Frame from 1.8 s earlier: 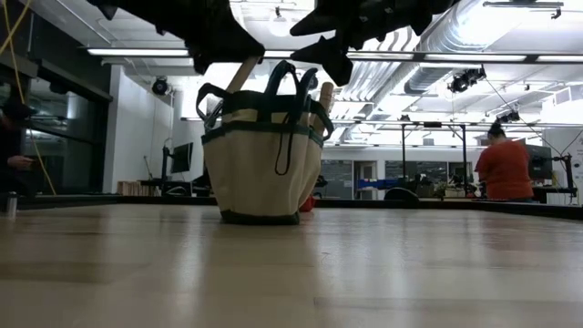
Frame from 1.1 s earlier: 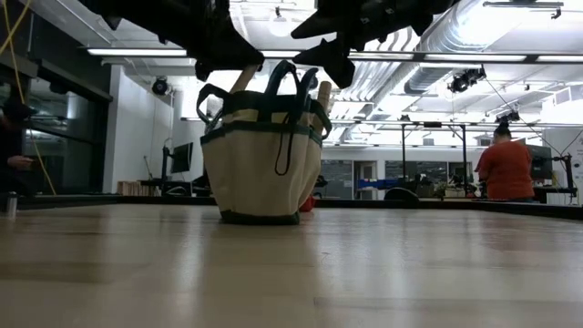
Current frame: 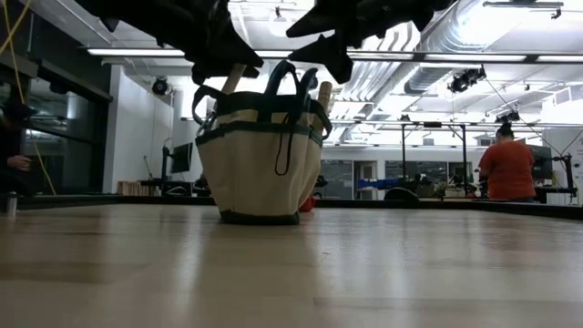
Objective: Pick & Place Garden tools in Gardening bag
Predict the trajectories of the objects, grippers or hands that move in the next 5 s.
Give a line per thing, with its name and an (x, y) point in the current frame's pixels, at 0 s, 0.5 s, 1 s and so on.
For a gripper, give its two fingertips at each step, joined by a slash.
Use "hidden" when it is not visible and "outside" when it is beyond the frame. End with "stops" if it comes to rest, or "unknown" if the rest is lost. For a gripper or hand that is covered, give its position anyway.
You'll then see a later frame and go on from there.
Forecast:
wooden-handled garden tool: (220, 107) (208, 117) (200, 126) (200, 126) (201, 125) (208, 122) (200, 126) stops
robot's left gripper: (256, 70)/(260, 61) (257, 55)/(257, 54) (252, 36)/(252, 36) (210, 68)/(210, 67) (187, 92)/(187, 92) (202, 85)/(202, 85) (205, 77)/(205, 77) (206, 78)/(206, 78) (200, 81)/(200, 81) (202, 75)/(202, 75) (201, 80)/(201, 80)
robot's right gripper: (287, 36)/(288, 56) (286, 38)/(288, 57) (287, 39)/(289, 58) (289, 47)/(292, 65) (289, 49)/(292, 66) (289, 49)/(292, 66) (290, 50)/(293, 67) (292, 54)/(295, 71) (293, 55)/(296, 72) (293, 56)/(296, 72) (285, 43)/(289, 61)

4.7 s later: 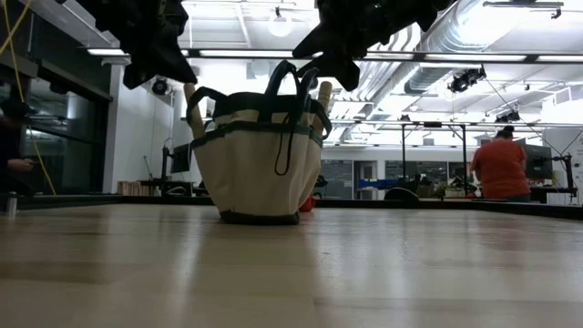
robot's left gripper: (196, 79)/(196, 79) (209, 68)/(209, 68) (215, 56)/(215, 56) (208, 41)/(208, 41) (204, 41)/(204, 41) (201, 42)/(201, 42) (201, 42)/(201, 42) (201, 41)/(201, 41) stops
robot's right gripper: (293, 56)/(296, 72) (281, 30)/(285, 48) (292, 46)/(301, 59) (277, 88)/(291, 101) (267, 132)/(290, 148) (263, 160)/(288, 175) (260, 174)/(287, 189) (268, 179)/(284, 188) (275, 180)/(276, 180) (281, 123)/(281, 123) (272, 52)/(272, 52)

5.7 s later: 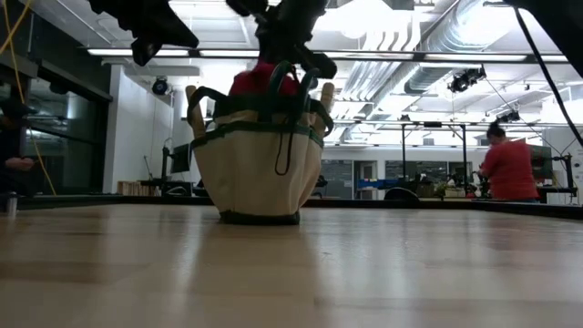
red gardening glove: (264, 92) (267, 106) (269, 117) hidden hidden hidden hidden hidden hidden hidden hidden
robot's right gripper: (258, 85)/(259, 86) (255, 102)/(259, 105) (249, 97)/(263, 105) (249, 88)/(263, 97) (242, 58)/(252, 68) (286, 68)/(286, 68) (317, 54)/(318, 55) (305, 52)/(333, 63) (286, 89)/(318, 101) (299, 78)/(330, 89) (293, 83)/(323, 94)

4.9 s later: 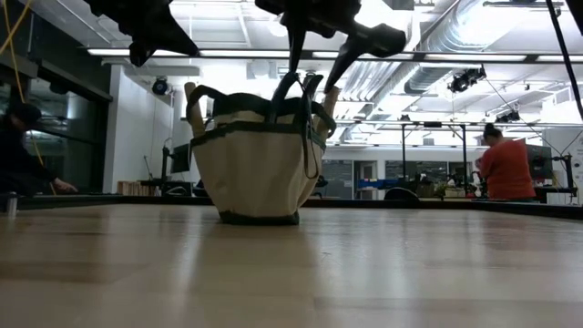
beige and green gardening bag: (260, 155) (260, 155) (261, 155) (267, 153) (287, 153) (307, 153) (324, 154) stops
wooden-handled garden tool: (199, 127) (199, 127) (200, 126) (209, 123) (252, 118) (295, 113) (334, 110) (357, 116) stops
robot's right gripper: (294, 82)/(325, 93) (288, 98)/(320, 111) (300, 109)/(328, 119) (321, 114)/(322, 115) (374, 107)/(375, 107) (387, 105)/(387, 105) (369, 121)/(369, 121) (356, 123)/(356, 123) (359, 122)/(353, 124) (364, 116)/(351, 120) (367, 96)/(356, 101)

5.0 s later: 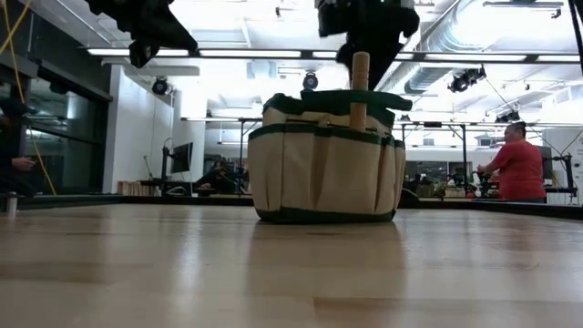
robot's right gripper: (367, 96)/(356, 101) (366, 57)/(367, 68) (364, 43)/(367, 59) (356, 37)/(363, 63) (369, 29)/(374, 62) (395, 54)/(395, 88) (427, 44)/(420, 79) (440, 59)/(433, 94) (448, 70)/(440, 103) (474, 69)/(455, 105) (468, 78)/(453, 110)

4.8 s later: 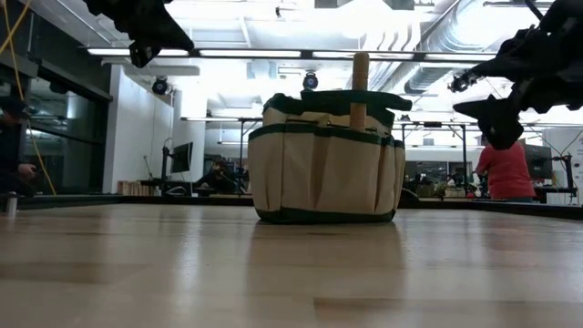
robot's left gripper: (193, 44)/(193, 44) (184, 36)/(184, 36) (161, 36)/(160, 35) (49, 28)/(47, 26) outside outside outside outside outside outside outside

